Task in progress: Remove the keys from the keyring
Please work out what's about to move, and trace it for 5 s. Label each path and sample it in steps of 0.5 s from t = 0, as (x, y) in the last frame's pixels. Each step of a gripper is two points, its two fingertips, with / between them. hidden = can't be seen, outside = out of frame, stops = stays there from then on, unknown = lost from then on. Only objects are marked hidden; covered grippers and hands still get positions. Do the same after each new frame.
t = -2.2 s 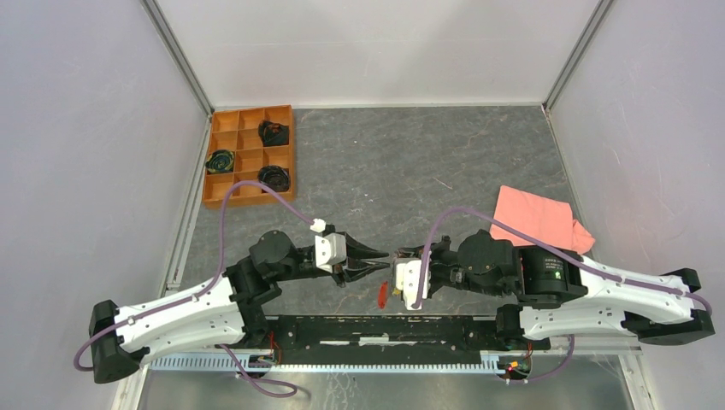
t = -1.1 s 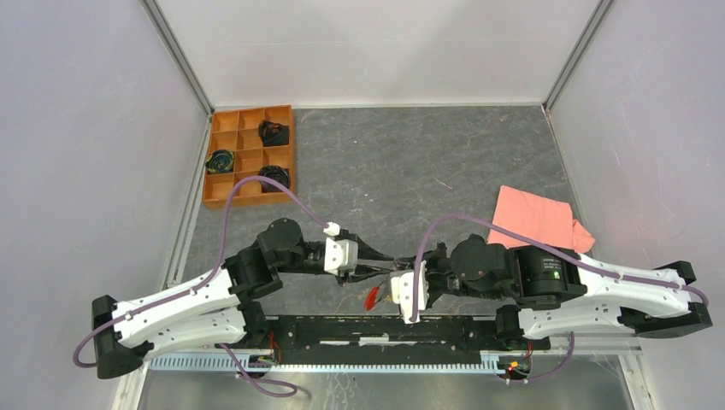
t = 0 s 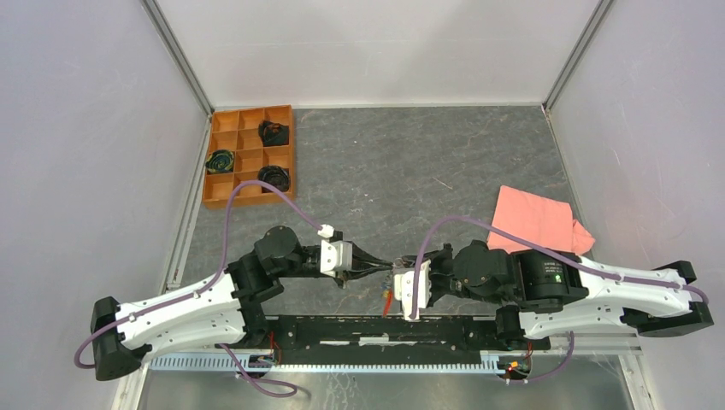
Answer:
metal keyring with red handle: (392, 288) (390, 286) (387, 284) (384, 284) (383, 285) stops
robot's left gripper: (393, 266)/(393, 266) (392, 264)/(392, 264) (391, 260)/(391, 260) (389, 257)/(390, 262) (389, 255)/(390, 273) (394, 265)/(392, 284) (397, 273)/(396, 284) (398, 274)/(397, 283) (397, 278)/(397, 278) (393, 276)/(393, 276) (393, 269)/(393, 269)

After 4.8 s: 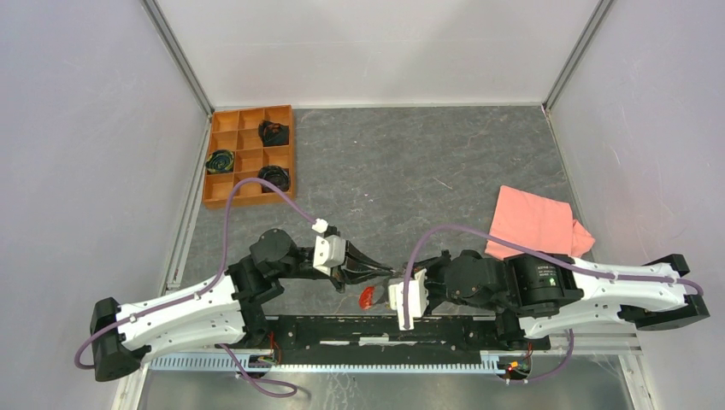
metal keyring with red handle: (378, 289) (386, 290) (394, 292) (388, 291) stops
robot's left gripper: (393, 271)/(393, 271) (392, 267)/(392, 267) (389, 262)/(389, 267) (391, 256)/(392, 269) (398, 266)/(398, 277) (399, 273)/(399, 277) (399, 275)/(399, 275) (397, 276)/(397, 276) (395, 272)/(395, 272) (394, 271)/(394, 271) (391, 267)/(391, 267)
robot's right gripper: (404, 266)/(404, 266) (404, 264)/(404, 264) (402, 259)/(402, 259) (403, 263)/(403, 263) (402, 266)/(402, 266) (402, 266)/(402, 266) (402, 265)/(402, 265) (405, 265)/(405, 265) (406, 266)/(406, 266) (409, 262)/(409, 262) (413, 250)/(413, 250)

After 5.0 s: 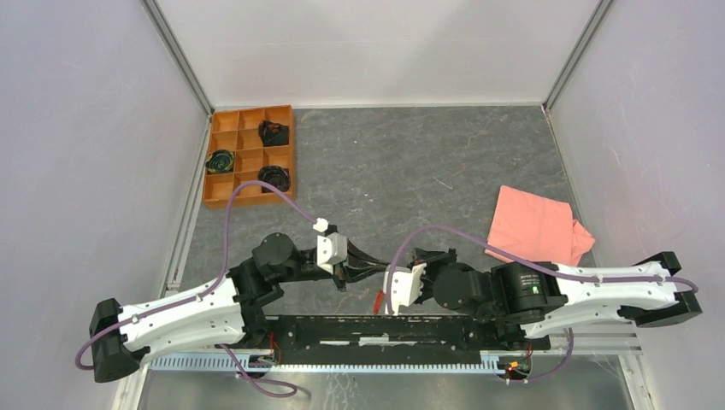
metal keyring with red handle: (383, 289) (388, 273) (374, 252) (372, 253) (368, 258) (366, 261) (366, 260) (370, 259) (380, 265) (384, 261) (386, 262)
robot's left gripper: (391, 266)/(391, 266) (384, 250)/(384, 250) (364, 235)/(364, 235) (360, 234)/(360, 234) (361, 236)/(361, 236) (361, 238)/(361, 238) (361, 238)/(361, 238) (363, 236)/(363, 236) (371, 244)/(371, 244) (376, 241)/(376, 241) (379, 240)/(379, 240)
robot's right gripper: (413, 250)/(413, 250) (417, 227)/(417, 227) (427, 210)/(427, 210) (434, 203)/(434, 203) (434, 207)/(435, 207) (432, 209)/(438, 207) (424, 198)/(440, 190) (407, 219)/(419, 204) (405, 243)/(411, 226) (400, 248)/(405, 230) (394, 251)/(399, 238)

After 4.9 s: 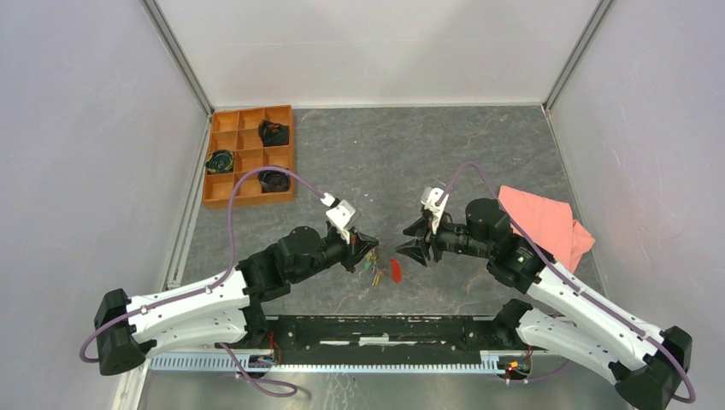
metal keyring with red handle: (385, 263) (391, 261) (390, 261) (385, 244) (381, 212) (380, 185) (369, 177) (361, 170) (348, 168) (356, 177) (369, 194)
robot's left gripper: (378, 241)/(378, 241) (384, 240)/(384, 240) (389, 241)/(389, 241) (379, 219)/(397, 229) (352, 198)/(373, 198) (352, 201)/(368, 194) (362, 188)/(372, 178) (367, 171)/(367, 171) (351, 168)/(351, 168) (353, 176)/(353, 176) (366, 193)/(366, 193)
robot's right gripper: (396, 248)/(402, 233) (392, 251)/(399, 241) (390, 247)/(391, 246) (390, 236)/(390, 236) (399, 202)/(399, 202) (407, 177)/(407, 177) (392, 171)/(392, 171) (390, 173)/(390, 173) (392, 183)/(392, 187) (405, 200)/(428, 192) (402, 239)/(415, 218)

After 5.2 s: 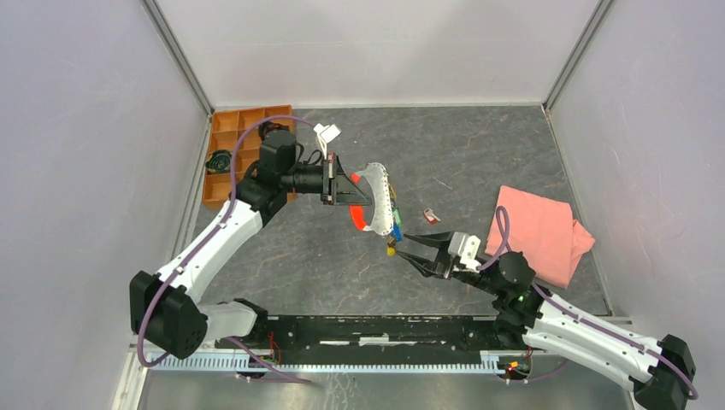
robot's right gripper: (397, 250)/(403, 235) (395, 259)/(398, 248) (395, 259)/(399, 247) (394, 257)/(397, 245) (392, 256)/(395, 244) (388, 258)/(391, 246) (388, 259)/(392, 245) (391, 255)/(396, 243) (391, 258)/(395, 246) (388, 256)/(391, 245) (389, 248)/(389, 248)

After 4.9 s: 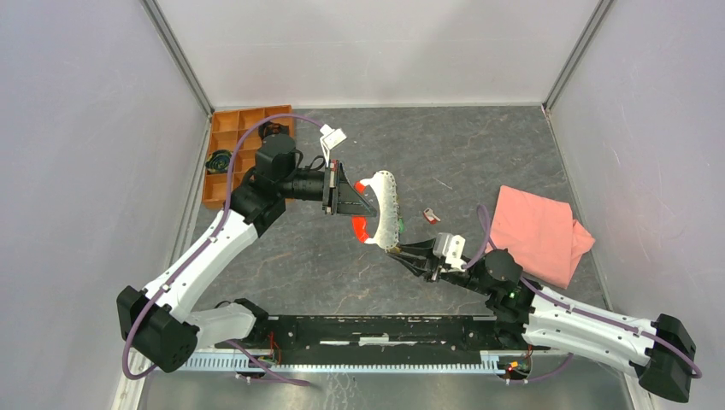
metal keyring with red handle: (377, 211) (374, 208) (372, 206) (369, 210) (364, 215) (366, 223) (375, 237) (365, 256) (383, 284) (400, 294) (401, 295)
robot's left gripper: (376, 214)/(376, 214) (375, 209)/(375, 209) (371, 211)/(371, 211) (370, 215)/(370, 215) (361, 216)/(366, 219) (343, 223)/(353, 238) (344, 236)/(347, 259) (336, 208)/(344, 233) (355, 205)/(358, 232) (372, 238)/(367, 267) (381, 251)/(375, 274)
robot's right gripper: (387, 252)/(389, 247) (394, 241)/(394, 241) (400, 232)/(400, 232) (405, 221)/(405, 221) (400, 215)/(400, 215) (402, 210)/(402, 210) (398, 216)/(398, 216) (391, 236)/(391, 236) (386, 263)/(386, 263) (383, 270)/(383, 270) (382, 269)/(382, 269)

